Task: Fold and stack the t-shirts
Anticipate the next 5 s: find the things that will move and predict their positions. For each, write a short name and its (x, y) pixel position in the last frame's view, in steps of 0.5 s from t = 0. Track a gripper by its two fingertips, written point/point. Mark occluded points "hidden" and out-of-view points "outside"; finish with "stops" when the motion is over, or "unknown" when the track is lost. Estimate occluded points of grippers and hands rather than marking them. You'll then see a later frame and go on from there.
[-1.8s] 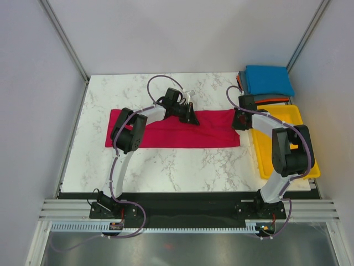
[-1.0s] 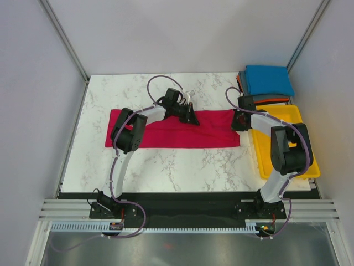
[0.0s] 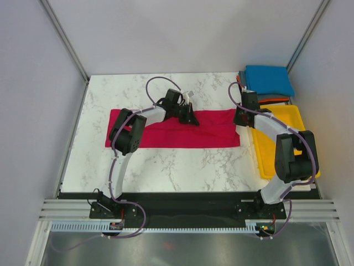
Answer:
red t-shirt: (173, 129) (173, 129) (173, 129) (173, 129) (173, 129) (173, 129) (172, 129) (170, 126) (170, 120) stops
robot's left gripper: (199, 125)/(199, 125) (197, 125)/(197, 125) (195, 124)/(195, 124) (193, 126)/(194, 126) (182, 118)/(185, 118) (152, 124)/(155, 123) (139, 108)/(141, 106) (131, 111)/(134, 109) (122, 106)/(125, 103) (147, 128)/(150, 125) (144, 142)/(147, 140)
robot's right gripper: (236, 122)/(236, 122) (237, 122)/(237, 122) (236, 120)/(236, 120) (233, 119)/(236, 120) (226, 121)/(227, 121) (229, 130)/(230, 130) (228, 113)/(229, 113) (230, 110)/(231, 111) (221, 92)/(222, 93) (220, 86)/(224, 87) (223, 93)/(227, 95)

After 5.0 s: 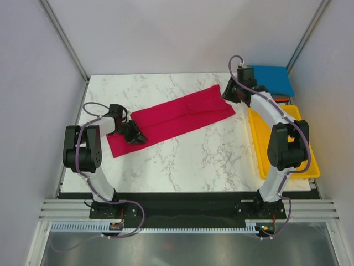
red t-shirt: (170, 121) (166, 126) (166, 126) (166, 125) (168, 122) (171, 121) (175, 128) (173, 130) (173, 130) (177, 127) (179, 126)
robot's left gripper: (144, 142)/(147, 140) (139, 142)/(142, 140) (142, 131)/(145, 129) (142, 133)/(145, 131) (139, 129)/(143, 127) (146, 148)/(150, 146) (154, 163)/(158, 162) (163, 156)/(167, 154) (159, 132)/(163, 131) (154, 127)/(159, 126) (142, 121)/(146, 119)
robot's right gripper: (223, 97)/(226, 98) (229, 110)/(232, 112) (231, 116)/(233, 119) (230, 115)/(231, 116) (230, 97)/(230, 97) (229, 101)/(232, 103) (223, 115)/(226, 117) (221, 106)/(224, 108) (223, 101)/(225, 103) (227, 92)/(227, 92) (214, 103)/(218, 105)

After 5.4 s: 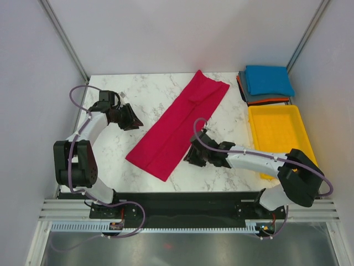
red t-shirt: (179, 126) (179, 126) (179, 126) (179, 126) (179, 126) (179, 126) (183, 128) (195, 136) (196, 137) (196, 137) (197, 131)
robot's left gripper: (139, 127)/(142, 124) (139, 126)/(142, 124) (139, 127)/(142, 125) (139, 126)/(142, 124) (138, 126)/(141, 124) (138, 126)/(141, 123) (145, 138)/(148, 136) (162, 171)/(166, 171) (160, 185)/(165, 184) (162, 187)/(165, 186) (168, 182)/(168, 182)
robot's right gripper: (185, 159)/(189, 161) (167, 184)/(172, 186) (163, 178)/(170, 181) (165, 177)/(171, 180) (166, 177)/(171, 180) (167, 179)/(167, 179) (183, 183)/(183, 183) (213, 191)/(213, 191) (214, 190)/(214, 190) (214, 190)/(214, 190) (215, 187)/(215, 187)

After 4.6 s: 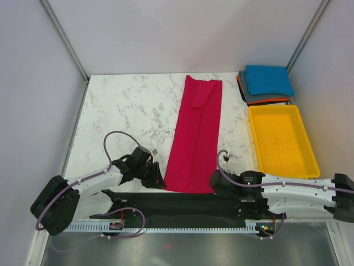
red t-shirt: (196, 137) (198, 130) (199, 124) (200, 117) (199, 113) (199, 111) (199, 110) (199, 110) (199, 113) (198, 120) (197, 120)
robot's left gripper: (162, 187)/(165, 186) (169, 181)/(169, 181) (181, 146)/(181, 146) (182, 118)/(182, 118) (182, 110)/(182, 110) (181, 108)/(182, 107) (166, 111)/(170, 108) (172, 136)/(177, 134) (175, 139)/(175, 139) (172, 153)/(175, 152) (175, 123)/(179, 121)
robot's right gripper: (214, 190)/(214, 190) (215, 186)/(215, 186) (217, 151)/(217, 151) (219, 128)/(219, 128) (218, 121)/(218, 121) (220, 119)/(220, 119) (219, 114)/(225, 116) (215, 136)/(221, 138) (214, 144)/(216, 145) (217, 154)/(219, 154) (216, 132)/(222, 132)

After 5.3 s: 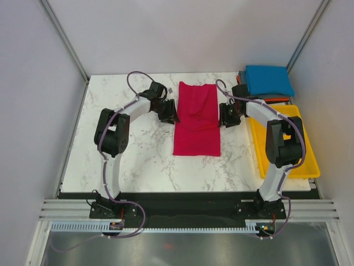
robot's left gripper: (175, 123)/(179, 122) (177, 122)/(178, 121) (177, 121)/(177, 121) (174, 119)/(177, 118) (185, 144)/(187, 144) (178, 151)/(182, 150) (171, 154)/(177, 151) (175, 151)/(179, 149) stops
robot's right gripper: (219, 127)/(226, 127) (216, 125)/(221, 125) (219, 122)/(219, 122) (217, 120)/(222, 121) (212, 139)/(213, 139) (218, 147)/(222, 148) (217, 149)/(225, 154) (215, 146)/(223, 151) (215, 145)/(222, 151) (216, 148)/(223, 153) (217, 151)/(222, 155)

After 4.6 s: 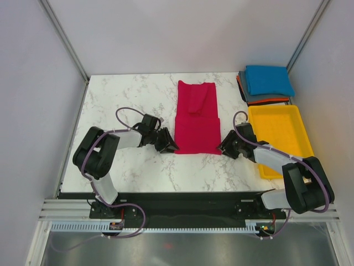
red t-shirt: (197, 119) (197, 119) (197, 122) (197, 130) (196, 138) (194, 130) (193, 121) (192, 117) stops
robot's left gripper: (175, 151)/(178, 149) (176, 151)/(179, 150) (176, 154)/(176, 154) (176, 165)/(176, 165) (175, 167)/(175, 167) (175, 143)/(175, 143) (174, 103)/(174, 103) (160, 99)/(163, 96) (177, 104)/(178, 103) (176, 101)/(177, 100) (170, 97)/(172, 95)
robot's right gripper: (217, 149)/(222, 153) (218, 152)/(222, 155) (223, 156)/(223, 156) (228, 162)/(228, 162) (230, 165)/(230, 165) (223, 137)/(223, 137) (213, 99)/(213, 99) (211, 99)/(216, 102) (210, 105)/(214, 106) (206, 124)/(210, 126) (209, 127)/(213, 129)

